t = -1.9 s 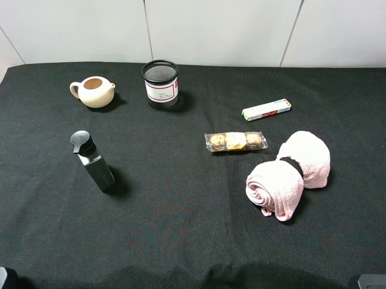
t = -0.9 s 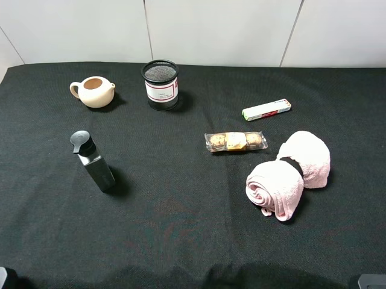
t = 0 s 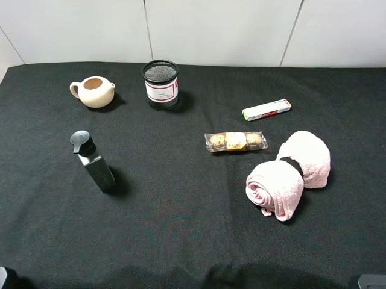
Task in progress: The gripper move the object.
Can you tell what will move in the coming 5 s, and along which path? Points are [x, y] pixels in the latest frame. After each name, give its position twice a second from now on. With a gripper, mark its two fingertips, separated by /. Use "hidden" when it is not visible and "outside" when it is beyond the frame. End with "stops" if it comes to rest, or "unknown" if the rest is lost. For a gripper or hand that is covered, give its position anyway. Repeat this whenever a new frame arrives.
left gripper: outside outside outside outside outside outside [0, 52]/[14, 53] [26, 31]/[68, 33] [69, 19]/[113, 26] [93, 24]/[134, 31] [113, 33]/[151, 40]

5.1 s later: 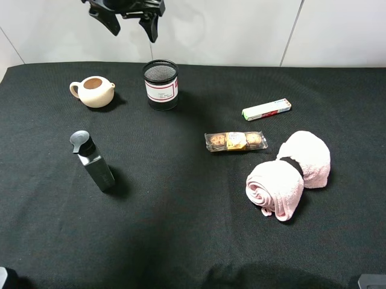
black mesh pen holder with white label: [161, 85] [161, 85] [161, 85] [161, 85] [161, 85] [161, 85] [161, 85] [161, 85] [162, 85] [160, 84] [158, 77]
left gripper: [116, 35]/[153, 42] [126, 47]/[161, 54] [131, 58]/[164, 64] [133, 69]/[165, 75] [134, 79]/[165, 84] [136, 81]/[165, 86] [137, 84]/[166, 89] [140, 85]/[163, 89] [145, 85]/[156, 86] [146, 83]/[149, 83] [143, 76]/[147, 77]

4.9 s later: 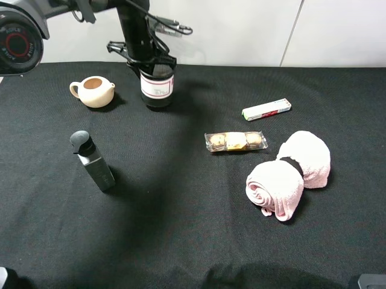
black mesh pen holder with white label: [157, 82] [164, 53] [162, 16] [165, 1] [155, 12] [126, 21] [76, 50] [24, 96] [3, 131] [0, 138] [0, 143]
left gripper: [142, 80]/[146, 81] [148, 54]/[151, 55] [143, 14]/[147, 14] outside [127, 12]/[132, 13] [100, 14]/[105, 14] [46, 41]/[50, 42] [0, 82]/[0, 84] outside outside outside

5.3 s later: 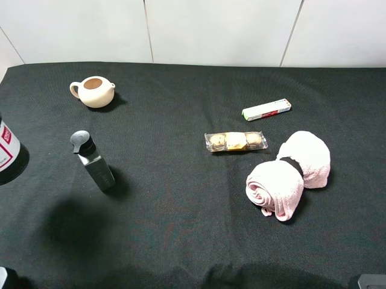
black mesh pen holder with white label: [0, 146] [15, 147] [27, 150] [33, 154] [41, 158] [47, 161] [48, 164] [47, 165] stops
left gripper: outside outside [5, 158]/[11, 158] [13, 163]/[19, 163] [23, 166]/[28, 166] [31, 169]/[36, 169] [32, 171]/[36, 171] [26, 172]/[40, 171] [18, 174]/[47, 171] [10, 174]/[54, 170] [4, 169]/[50, 164]

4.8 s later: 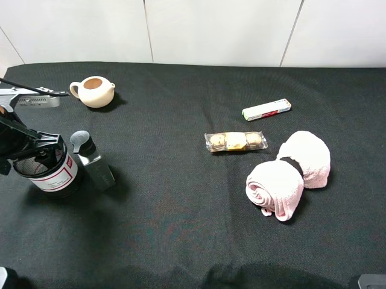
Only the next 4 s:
left gripper: [7, 173]/[55, 168] [0, 162]/[44, 158] [0, 144]/[16, 140] outside outside outside outside outside outside

